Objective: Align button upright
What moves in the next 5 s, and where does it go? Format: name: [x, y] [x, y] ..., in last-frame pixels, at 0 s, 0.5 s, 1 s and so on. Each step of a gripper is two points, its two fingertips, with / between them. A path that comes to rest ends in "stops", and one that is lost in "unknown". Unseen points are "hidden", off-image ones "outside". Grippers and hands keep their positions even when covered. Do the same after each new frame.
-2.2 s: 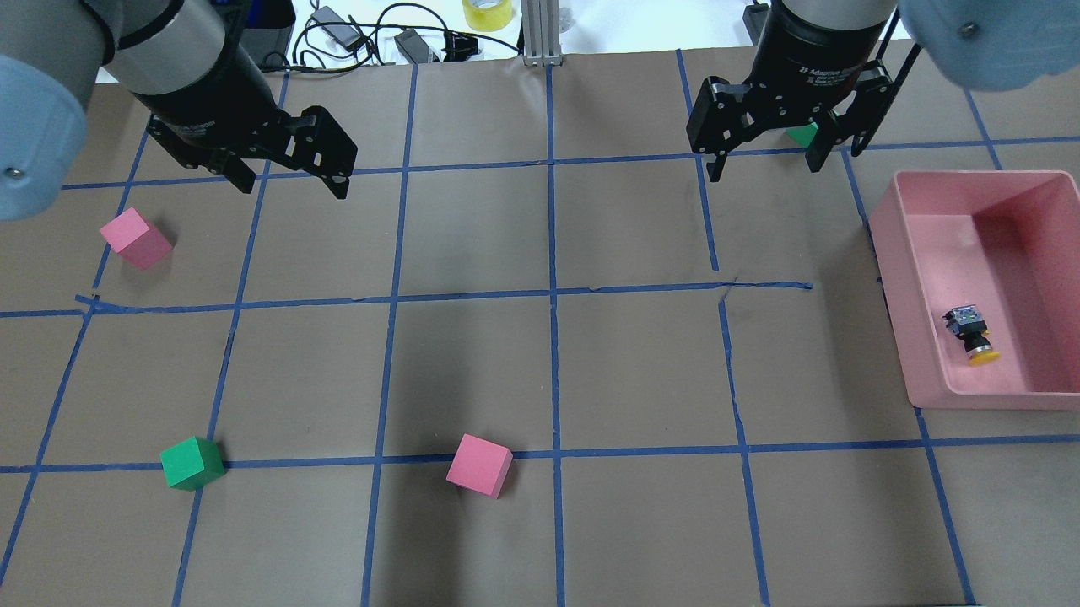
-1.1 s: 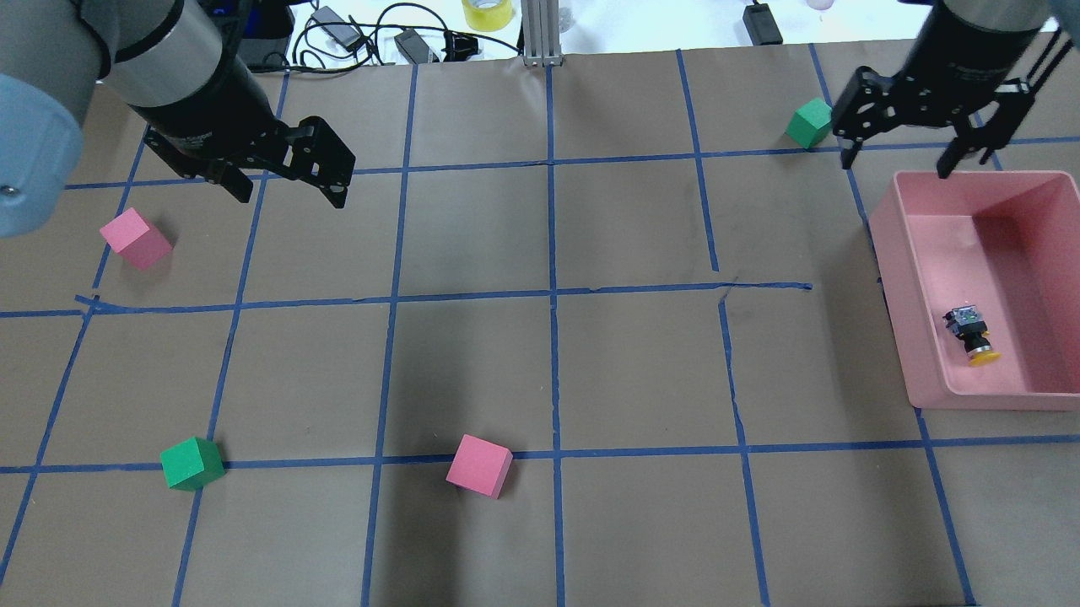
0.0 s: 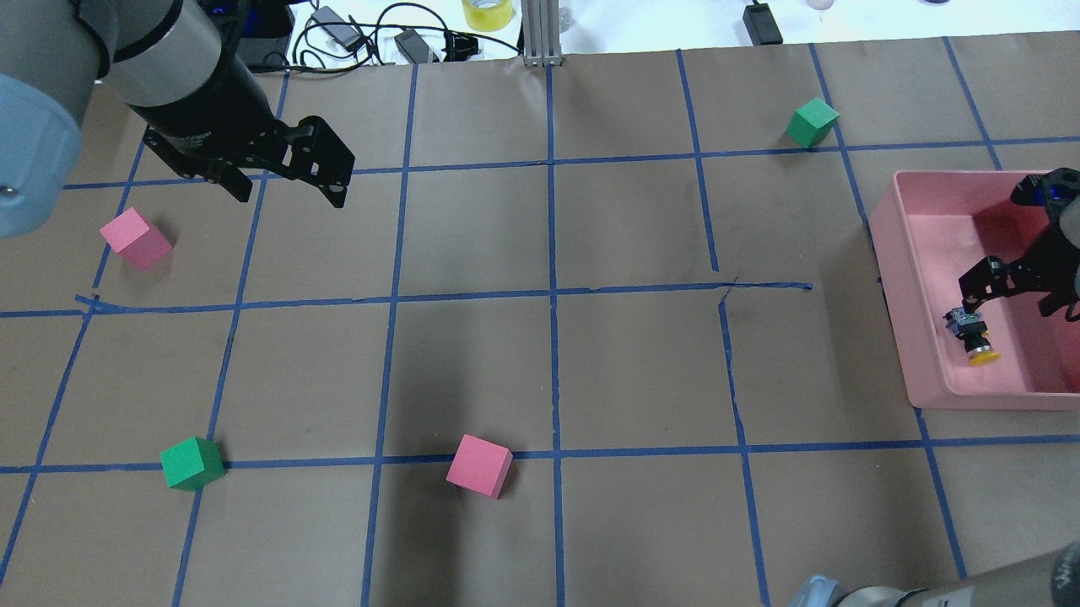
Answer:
black push button with yellow cap: [970, 334] [970, 334] [970, 334] [970, 334] [970, 334] [970, 334] [970, 334] [970, 334] [974, 335] [949, 303] [913, 259]
robot's right gripper: [971, 306]/[1043, 310] [955, 308]/[1021, 308] [949, 307]/[1014, 306] [944, 300]/[1006, 296] [944, 306]/[1006, 301] [945, 311]/[1006, 305] [942, 318]/[1003, 312] [939, 328]/[999, 322] [948, 337]/[998, 332] [967, 332]/[996, 329] [992, 269]/[1024, 266]

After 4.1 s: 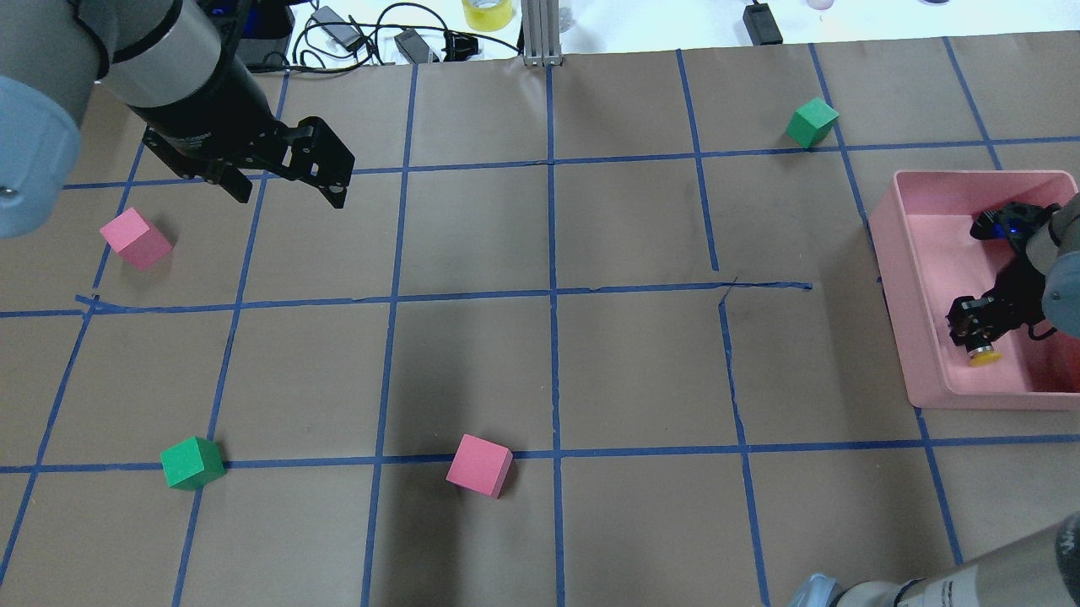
black push button with yellow cap: [975, 336] [939, 291] [903, 247] [867, 202] [628, 243] [540, 287] [535, 310] [536, 318] stops
robot's right gripper: [955, 338]/[994, 334] [973, 325]/[1002, 322] [988, 243]/[1021, 239] [848, 199]/[881, 194] [608, 235]/[640, 232] [525, 280]/[554, 278] [521, 304]/[549, 302] [523, 314]/[551, 312] stops

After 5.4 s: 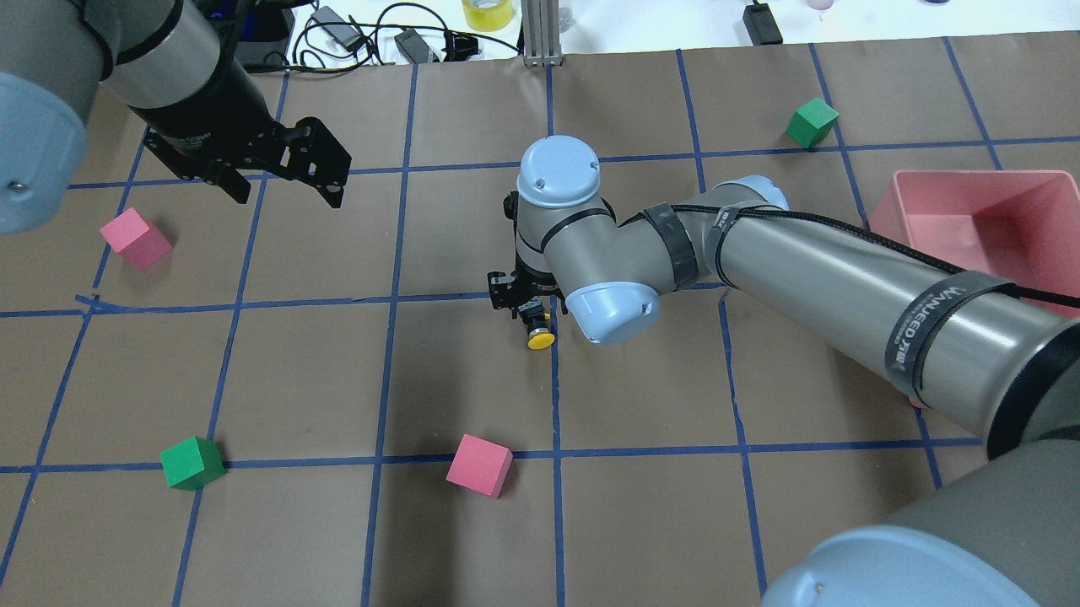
robot's left gripper: [249, 196]/[335, 199] [248, 196]/[334, 199] [250, 196]/[335, 199] [271, 205]/[353, 208] [375, 263]/[453, 257] [432, 312]/[499, 291] [488, 325]/[545, 303] [496, 332]/[550, 314] [511, 330]/[564, 317] [514, 335]/[568, 329] [509, 336]/[557, 329]
robot's right gripper: [518, 312]/[561, 308] [511, 291]/[570, 286] [581, 243]/[648, 242] [671, 166]/[750, 169] [708, 118]/[796, 123] stops

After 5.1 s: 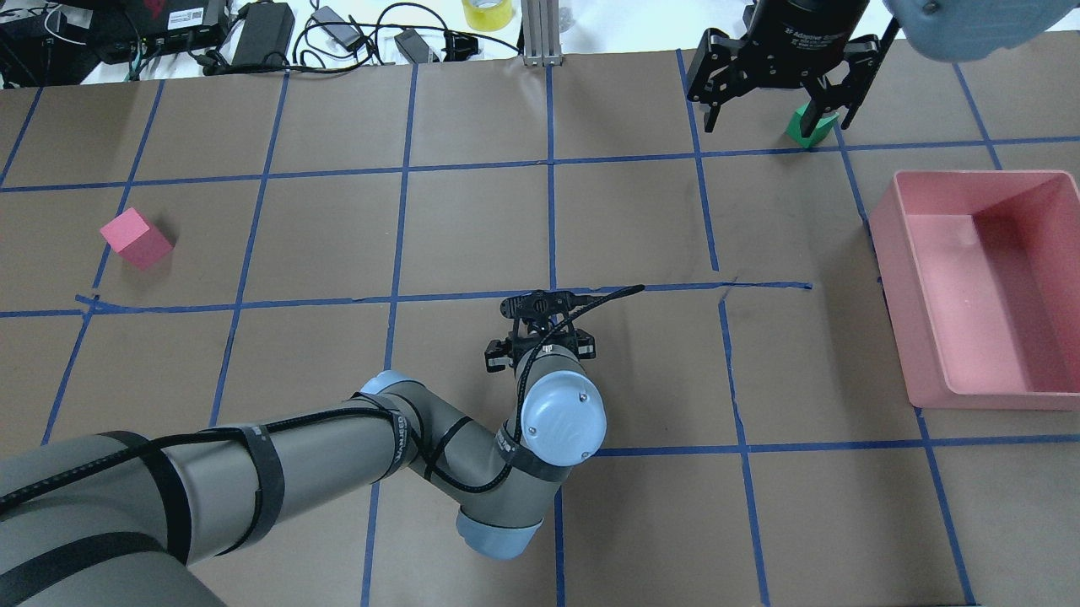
black push button with yellow cap: hidden hidden hidden [511, 278] [530, 287] [544, 288] [548, 285] stops
robot's left gripper: [510, 336]/[555, 329] [522, 330]/[548, 326] [507, 295]/[534, 291] [494, 283]/[519, 273] [530, 299]/[548, 278] [545, 296]/[558, 272] [546, 292]/[558, 268] [553, 292]/[564, 268] [551, 291]/[564, 263] [513, 263]/[540, 208] [433, 233]/[486, 190]

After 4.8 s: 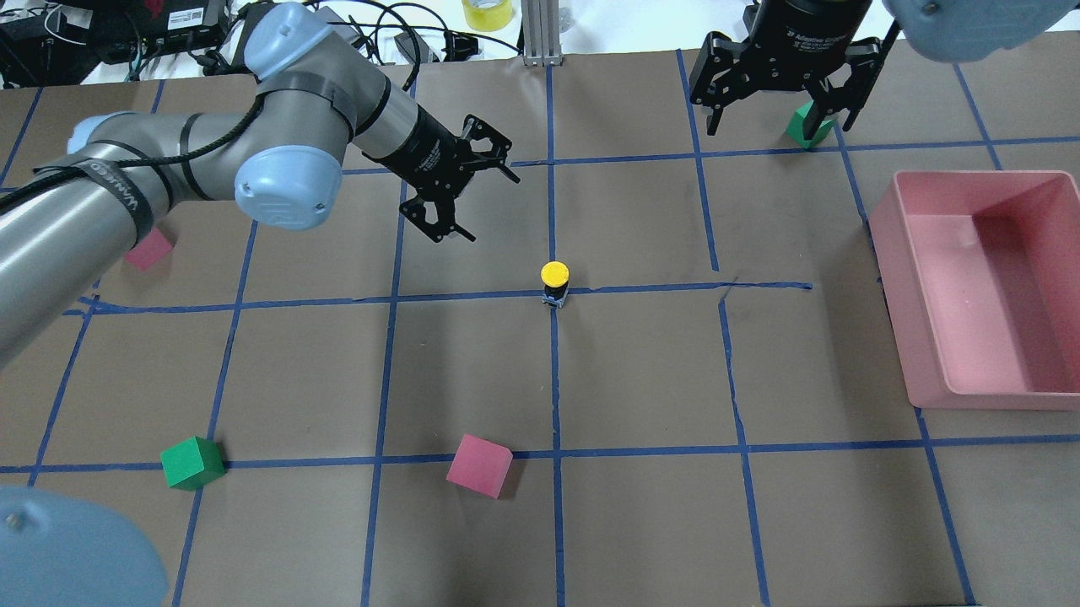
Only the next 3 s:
robot's left gripper: [471, 234]/[511, 181] [358, 228]/[428, 212] [302, 209]/[383, 204] [291, 178]/[375, 175] stops

